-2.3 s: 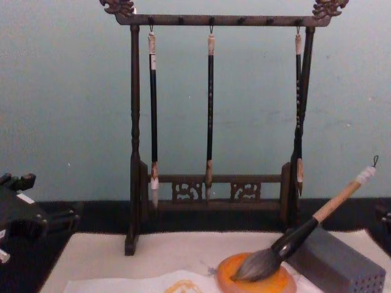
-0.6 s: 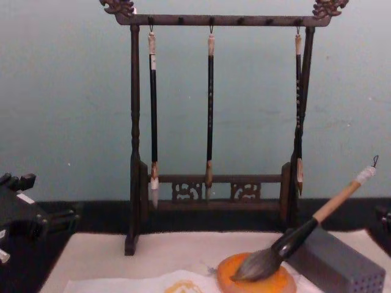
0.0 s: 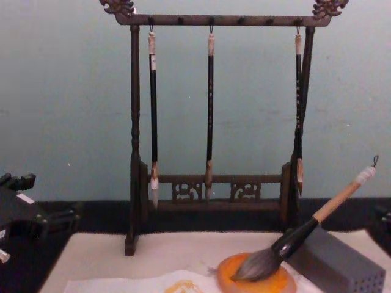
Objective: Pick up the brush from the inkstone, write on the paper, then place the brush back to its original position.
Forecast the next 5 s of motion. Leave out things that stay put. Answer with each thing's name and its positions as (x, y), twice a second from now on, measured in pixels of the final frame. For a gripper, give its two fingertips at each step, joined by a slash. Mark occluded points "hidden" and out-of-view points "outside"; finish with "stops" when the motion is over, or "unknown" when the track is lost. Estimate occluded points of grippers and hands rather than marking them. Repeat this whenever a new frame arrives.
robot's right gripper: (378, 207)/outside (371, 205)/outside (365, 197)/outside (355, 183)/(386, 207) (341, 167)/(364, 201) (324, 169)/(346, 204) (320, 168)/(342, 203) (320, 168)/(342, 202) (324, 175)/(337, 195) (330, 183)/(334, 189) (330, 183)/(334, 189)

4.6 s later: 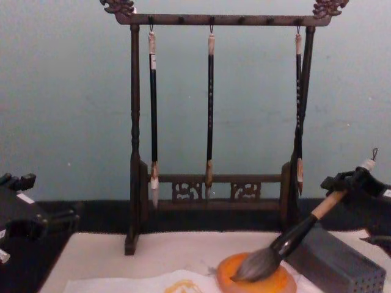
large calligraphy brush with wooden handle: (301, 226) (301, 223) (301, 193) (291, 179) (272, 172) (239, 175) (233, 186) (227, 192) (226, 199) (226, 206) (234, 211)
robot's right gripper: (330, 183)/(334, 189) (330, 179)/(334, 185) (327, 145)/(331, 151) (306, 112)/(312, 115) (273, 111)/(280, 109) (232, 119)/(239, 116) (222, 136)/(229, 131) (215, 140)/(222, 136) (213, 148)/(220, 143) (212, 156)/(219, 150) (219, 160)/(227, 154)

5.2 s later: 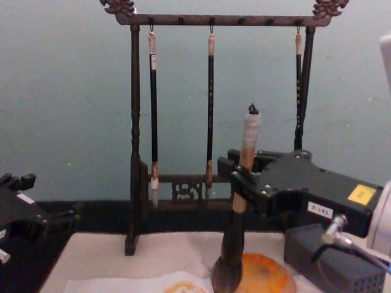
large calligraphy brush with wooden handle: (238, 212) (250, 215) (262, 217) (272, 203) (282, 176) (293, 172) (300, 188) (301, 202) (301, 213) (300, 217) (298, 220)
robot's right gripper: (223, 160)/(230, 155) (232, 164)/(239, 158) (245, 166)/(252, 159) (255, 149)/(262, 142) (278, 113)/(285, 111) (308, 115)/(313, 117) (325, 141)/(328, 145) (328, 159)/(331, 164) (328, 172)/(331, 177) (327, 176)/(330, 181) (327, 177)/(330, 183)

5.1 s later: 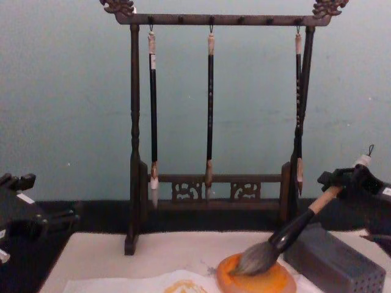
robot's right gripper: (327, 178)/(330, 183) (327, 179)/(330, 185) (325, 177)/(330, 186) (320, 169)/(333, 193) (318, 165)/(337, 198) (325, 167)/(344, 200) (348, 172)/(373, 200) (338, 191)/(382, 193) (329, 211)/(377, 200) stops

